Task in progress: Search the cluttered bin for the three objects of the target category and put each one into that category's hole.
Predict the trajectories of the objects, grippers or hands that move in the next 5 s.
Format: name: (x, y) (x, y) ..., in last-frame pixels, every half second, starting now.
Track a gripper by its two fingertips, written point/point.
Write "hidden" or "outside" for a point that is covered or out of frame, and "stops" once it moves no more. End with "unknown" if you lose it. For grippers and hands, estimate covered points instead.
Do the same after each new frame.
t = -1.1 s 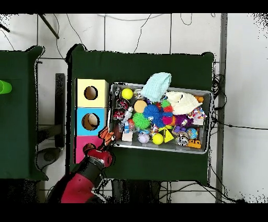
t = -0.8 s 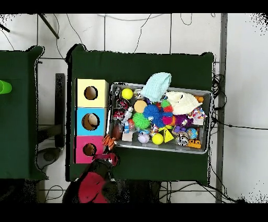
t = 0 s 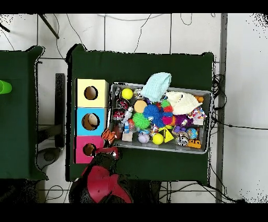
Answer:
orange striped tiger plush toy: (109, 136) (97, 132) (89, 132) (85, 132) (86, 135) (88, 139) (88, 139) (89, 144) (90, 151) (91, 157) (90, 159)
gripper: (114, 138)/(115, 138) (103, 134)/(103, 134) (96, 133)/(96, 133) (91, 135)/(92, 135) (93, 137)/(94, 137) (95, 142)/(95, 142) (94, 142)/(94, 142) (94, 145)/(94, 145) (96, 153)/(97, 153) (97, 159)/(97, 159) (95, 162)/(95, 162)

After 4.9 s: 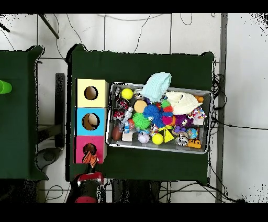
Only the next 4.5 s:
orange striped tiger plush toy: (90, 159) (88, 160) (89, 161) (92, 162) (90, 166) (90, 168) (89, 164) (88, 158) (89, 150) (89, 149)
gripper: (95, 161)/(96, 161) (93, 163)/(94, 163) (94, 164)/(95, 163) (97, 165)/(98, 165) (99, 165)/(99, 165) (99, 164)/(99, 164) (98, 164)/(98, 164) (96, 164)/(96, 164) (91, 155)/(91, 155) (92, 151)/(92, 151)

